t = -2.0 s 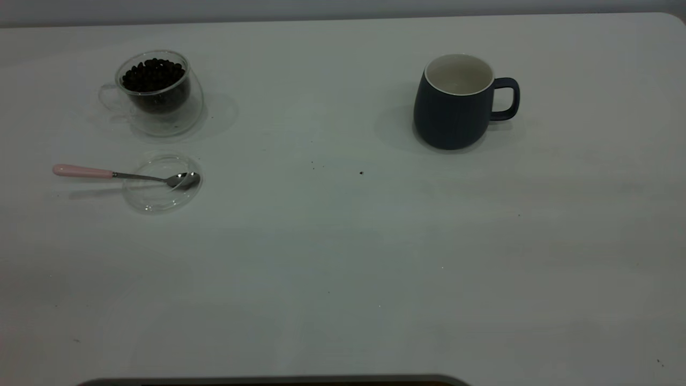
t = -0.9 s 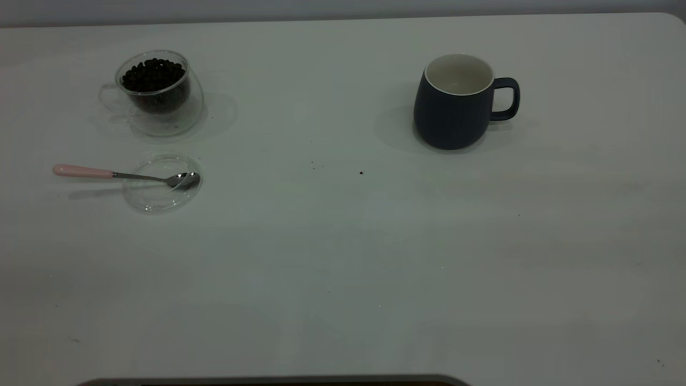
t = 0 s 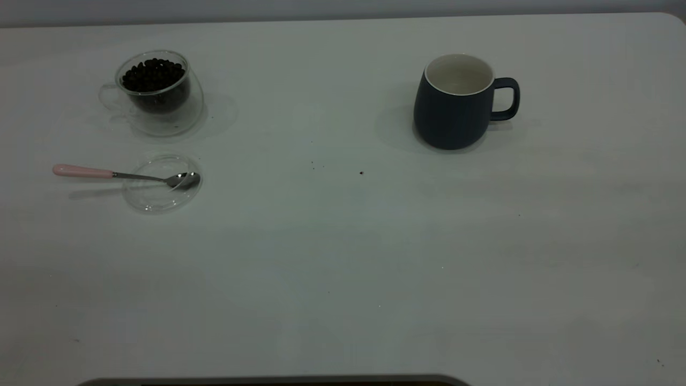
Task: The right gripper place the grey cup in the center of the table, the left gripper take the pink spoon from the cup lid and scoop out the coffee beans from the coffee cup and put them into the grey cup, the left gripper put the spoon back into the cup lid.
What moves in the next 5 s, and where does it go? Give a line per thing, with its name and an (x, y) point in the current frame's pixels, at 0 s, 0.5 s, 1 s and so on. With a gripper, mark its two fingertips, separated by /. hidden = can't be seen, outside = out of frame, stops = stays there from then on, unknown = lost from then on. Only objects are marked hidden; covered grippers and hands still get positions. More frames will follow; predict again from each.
dark grey mug: (463, 102) (463, 102) (463, 102) (463, 102) (463, 102) (428, 103) (386, 104) (346, 105) stops
robot's right gripper: outside outside outside (589, 32)/(611, 7) (533, 83)/(530, 52) (490, 106)/(489, 77) (412, 116)/(413, 86) (381, 110)/(386, 80) (428, 40)/(459, 36) outside outside

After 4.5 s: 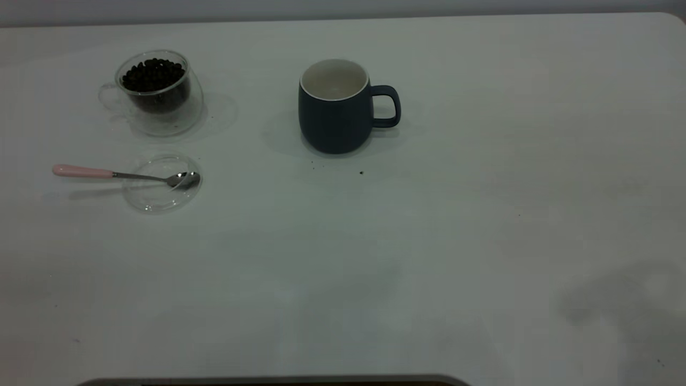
robot's left gripper: outside outside outside outside outside outside outside outside outside outside outside/(5, 128)

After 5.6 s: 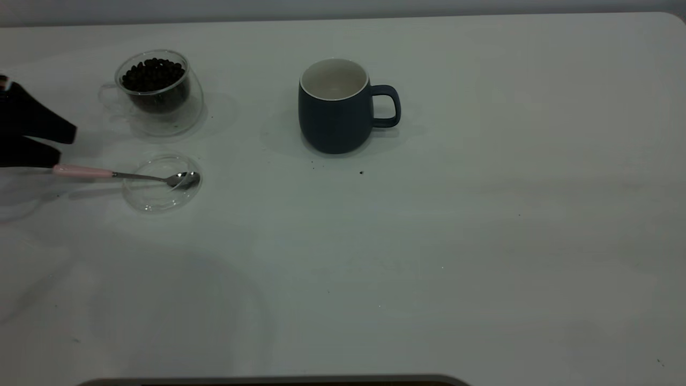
pink-handled spoon: (126, 177) (126, 177) (126, 177) (126, 177) (130, 173) (117, 174) (95, 89) (89, 56) (90, 58) (94, 69) (98, 75)
robot's left gripper: (66, 161)/(82, 138) (94, 177)/(110, 156) (99, 188)/(114, 168) (101, 186)/(113, 169) (108, 178)/(110, 172) (93, 175)/(95, 170) (64, 84)/(65, 79) (55, 14)/(57, 9) (70, 58)/(73, 54) (80, 76)/(82, 72) (81, 84)/(83, 78)

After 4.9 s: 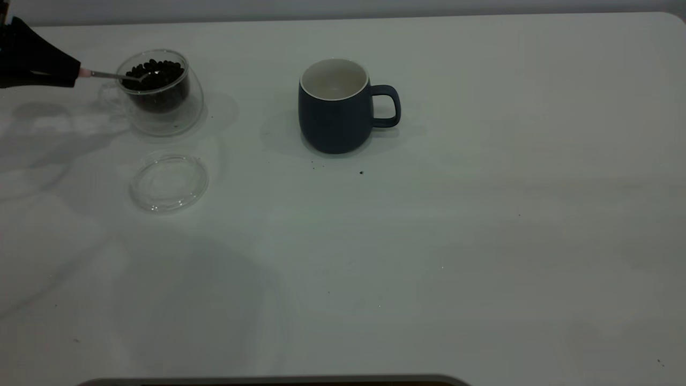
pink-handled spoon: (99, 75) (98, 76) (86, 76) (79, 78) (87, 79) (89, 77) (89, 74) (109, 68) (102, 50) (132, 47) (196, 45)
robot's left gripper: (82, 80)/(84, 75) (81, 85)/(83, 80) (69, 82)/(70, 75) (62, 78)/(63, 71) (73, 87)/(74, 80) (72, 85)/(73, 78) (72, 83)/(73, 75) (92, 77)/(92, 69) (84, 59)/(85, 51) (119, 55)/(120, 46) (182, 51)/(184, 43)

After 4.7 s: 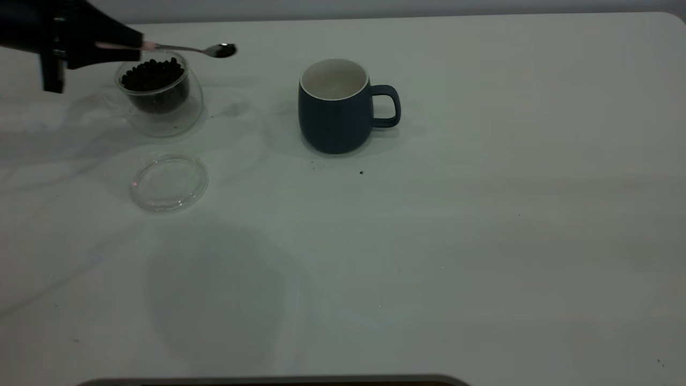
pink-handled spoon: (166, 48) (217, 43) (240, 47) (264, 51) (274, 49) (272, 42) (270, 38) hidden (102, 33) (100, 131) (105, 177)
robot's left gripper: (152, 55)/(153, 47) (201, 49)/(202, 41) (226, 52)/(228, 44) (246, 56)/(248, 48) (254, 58)/(256, 53) (253, 58)/(254, 57) outside outside (13, 66)/(15, 58) (69, 174)/(70, 168) (91, 196)/(92, 189)

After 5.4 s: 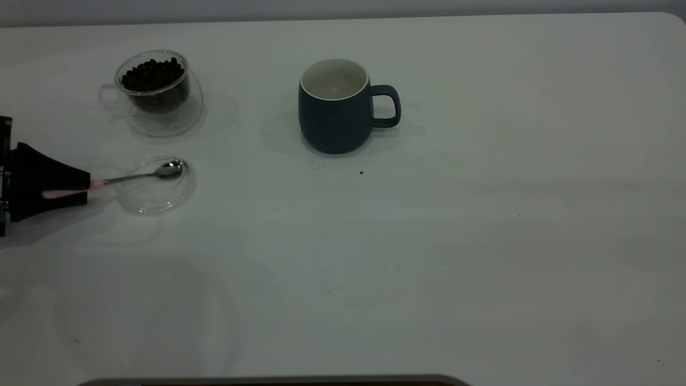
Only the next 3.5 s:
robot's left gripper: (94, 199)/(96, 184) (78, 163)/(79, 126) outside outside outside outside outside outside

